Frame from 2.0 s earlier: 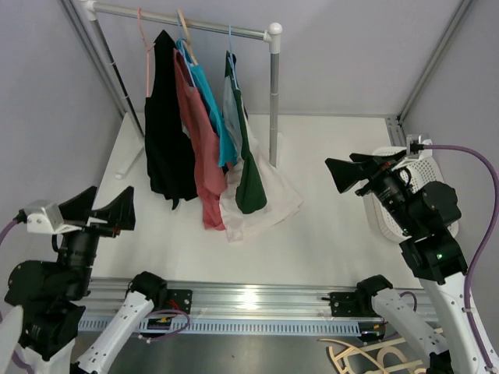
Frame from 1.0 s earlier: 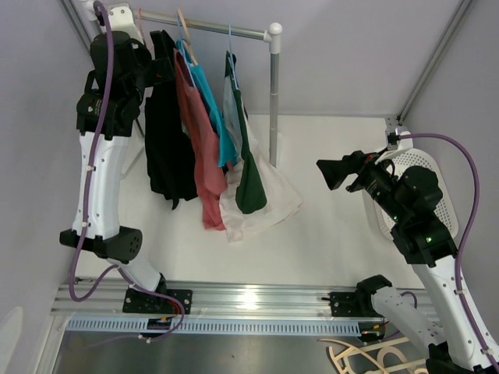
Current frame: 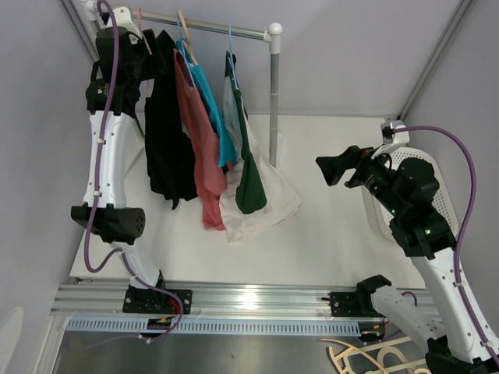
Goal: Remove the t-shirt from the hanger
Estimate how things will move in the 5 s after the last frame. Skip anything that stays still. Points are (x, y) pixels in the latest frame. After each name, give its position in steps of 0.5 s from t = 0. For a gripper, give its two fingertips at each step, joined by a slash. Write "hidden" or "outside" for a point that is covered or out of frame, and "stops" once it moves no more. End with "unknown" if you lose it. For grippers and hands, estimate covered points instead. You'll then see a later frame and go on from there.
light blue wire hanger: (235, 82) (235, 82) (235, 82) (235, 82) (235, 82) hidden hidden hidden (237, 74) (220, 83) (239, 96)
robot's left gripper: (140, 64)/(162, 59) (146, 59)/(161, 55) (144, 65)/(174, 58) (183, 73)/(216, 67) (229, 82)/(259, 81) (234, 78)/(262, 77) (230, 70)/(244, 69) (236, 67)/(236, 66) (238, 55)/(238, 55) (219, 53)/(219, 53) (223, 92)/(223, 92)
robot's right gripper: (318, 158)/(344, 154) (319, 159)/(345, 155) (320, 160)/(346, 156) (319, 162)/(345, 158) (319, 164)/(345, 160) (322, 167)/(348, 162) (322, 167)/(349, 162) (322, 168)/(348, 164) (321, 169)/(348, 164) (319, 170)/(345, 166) (313, 195)/(334, 182)

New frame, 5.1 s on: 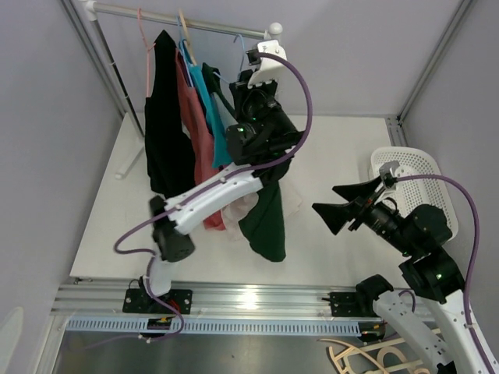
green and white t-shirt: (253, 173) (253, 163) (255, 163) (259, 162) (275, 170) (292, 171) (287, 170) (274, 173) (286, 170) (317, 151) (388, 110)
red t-shirt: (203, 146) (203, 146) (203, 146) (204, 147) (208, 152) (213, 157) stops
light blue wire hanger: (246, 100) (254, 100) (251, 100) (246, 96) (238, 79) (229, 71) (225, 74) (218, 106) (209, 155) (193, 199) (198, 197)
teal t-shirt: (209, 109) (210, 109) (210, 109) (210, 111) (215, 122) (217, 125) (216, 125) (215, 125) (217, 126) (221, 130) (225, 134)
robot's left gripper: (232, 84)/(232, 84) (244, 89)/(244, 89) (241, 89)/(241, 89) (232, 86)/(232, 86) (223, 65)/(223, 65) (209, 56)/(209, 56) (224, 52)/(224, 52) (213, 43)/(213, 43) (216, 125)/(216, 125) (202, 166)/(202, 166) (209, 168)/(209, 168)
robot's right gripper: (313, 202)/(332, 187) (288, 215)/(304, 196) (266, 210)/(284, 194) (295, 196)/(295, 196) (325, 198)/(325, 198) (366, 198)/(366, 198) (357, 192)/(357, 192) (315, 199)/(315, 199) (303, 162)/(303, 162) (370, 71)/(370, 71) outside

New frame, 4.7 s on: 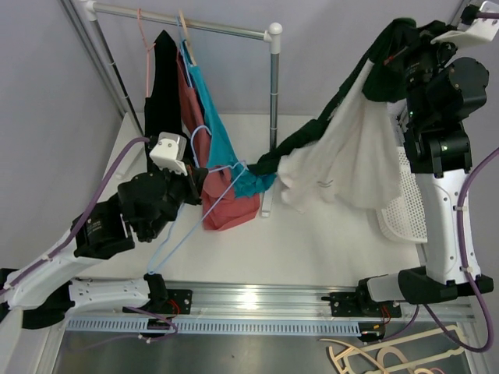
green and white t-shirt: (352, 131) (421, 90) (440, 162) (421, 193) (414, 206) stops
light blue wire hanger: (196, 199) (200, 195) (197, 189) (200, 172) (207, 149) (220, 123) (234, 100) (248, 81) (254, 89) (256, 93) (247, 90)
robot's left gripper: (206, 169)/(206, 169) (211, 165)/(211, 165) (204, 159)/(204, 159) (210, 147)/(210, 147) (209, 119)/(209, 119) (226, 71)/(226, 71) (236, 59)/(236, 59) (244, 47)/(244, 47) (248, 57)/(248, 57) (247, 65)/(250, 65) (214, 43)/(220, 42)
robot's right gripper: (400, 22)/(400, 22) outside outside (434, 151)/(434, 151) (414, 177)/(421, 186) (441, 139)/(458, 160) (445, 127)/(465, 148) (436, 127)/(456, 146) (433, 127)/(454, 146) (430, 127)/(451, 145) (426, 128)/(446, 146)

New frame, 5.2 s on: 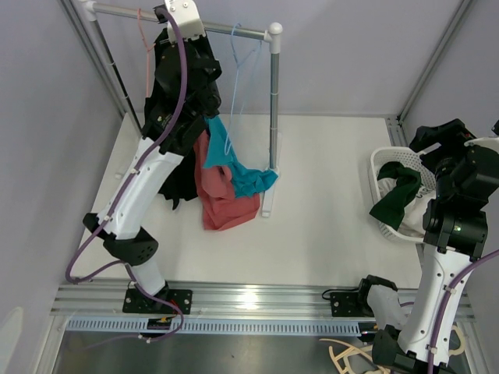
red t-shirt: (213, 157) (213, 157) (213, 157) (213, 157) (213, 157) (212, 157) (210, 158) (208, 158) (200, 163) (210, 183) (212, 190)
light blue wire hanger: hidden hidden hidden hidden hidden hidden hidden (170, 79) (148, 90) hidden hidden
robot's left gripper: (187, 38)/(194, 35) (188, 49)/(195, 47) (188, 57)/(195, 55) (184, 61)/(190, 59) (186, 60)/(186, 60) (182, 60)/(182, 60) (161, 45)/(161, 45) (168, 58)/(168, 58) (144, 94)/(144, 94) (186, 116)/(186, 116) (188, 120)/(188, 120)
robot's right gripper: (422, 128)/(443, 145) (422, 128)/(443, 145) (422, 128)/(443, 146) (422, 129)/(443, 147) (419, 130)/(441, 148) (419, 130)/(440, 148) (410, 129)/(431, 145) (375, 128)/(398, 137) (312, 155)/(330, 147) (241, 218)/(255, 197) (228, 214)/(242, 198)

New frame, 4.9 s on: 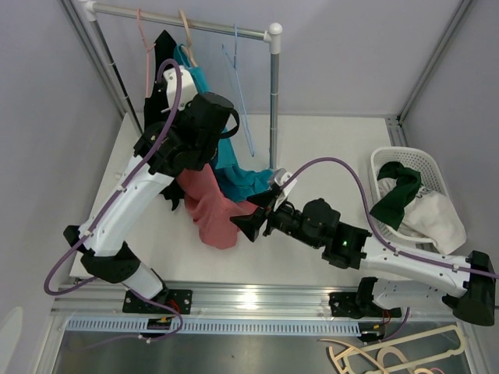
red t-shirt: (214, 190) (209, 190) (217, 191) (223, 196) (223, 196) (220, 196) (269, 188) (359, 162) (423, 153) (426, 165) (397, 190)
light blue wire hanger: hidden hidden hidden (191, 121) (182, 118) (162, 153) (147, 168) (144, 165) (142, 149) (150, 141) (153, 139)
robot's left gripper: (188, 119)/(188, 119) (185, 118)/(185, 118) (175, 106)/(175, 106) (169, 91)/(169, 91) (170, 85)/(170, 85) (149, 123)/(149, 123) (133, 140)/(133, 140) (131, 136)/(131, 136) (129, 119)/(129, 119) (139, 111)/(139, 111) (139, 110)/(139, 110)
robot's right gripper: (231, 217)/(247, 198) (223, 212)/(224, 211) (240, 223)/(240, 223) (261, 238)/(261, 238) (255, 237)/(255, 237) (242, 218)/(242, 218) (321, 159)/(321, 159) (399, 30)/(399, 30) outside outside (422, 156)/(422, 156)

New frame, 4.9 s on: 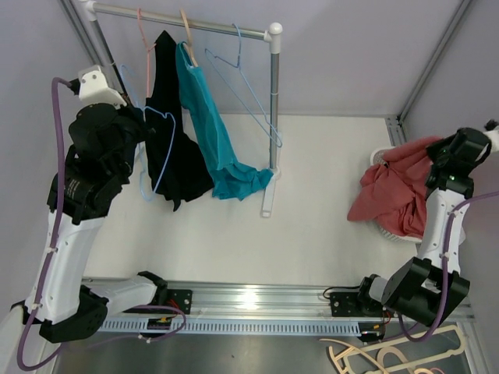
light blue wire hanger: (152, 139) (156, 137) (157, 130) (163, 116) (160, 105) (114, 132) (118, 127) (124, 82) (129, 57) (131, 57) (132, 61)
robot's left gripper: (139, 110)/(139, 110) (141, 109)/(141, 109) (147, 107)/(147, 107) (152, 87)/(152, 87) (157, 78)/(157, 78) (99, 90)/(99, 90) (107, 102)/(107, 102) (120, 59)/(120, 59) (115, 25)/(115, 25) (123, 31)/(123, 31) (110, 39)/(120, 36)
robot's right gripper: (438, 142)/(438, 142) (403, 200)/(403, 200) (414, 180)/(418, 185) (428, 158)/(450, 180) (426, 149)/(449, 172) (420, 144)/(443, 167) (411, 134)/(436, 157) (415, 109)/(442, 131) (412, 105)/(438, 127) (407, 102)/(433, 123) (399, 101)/(425, 121)

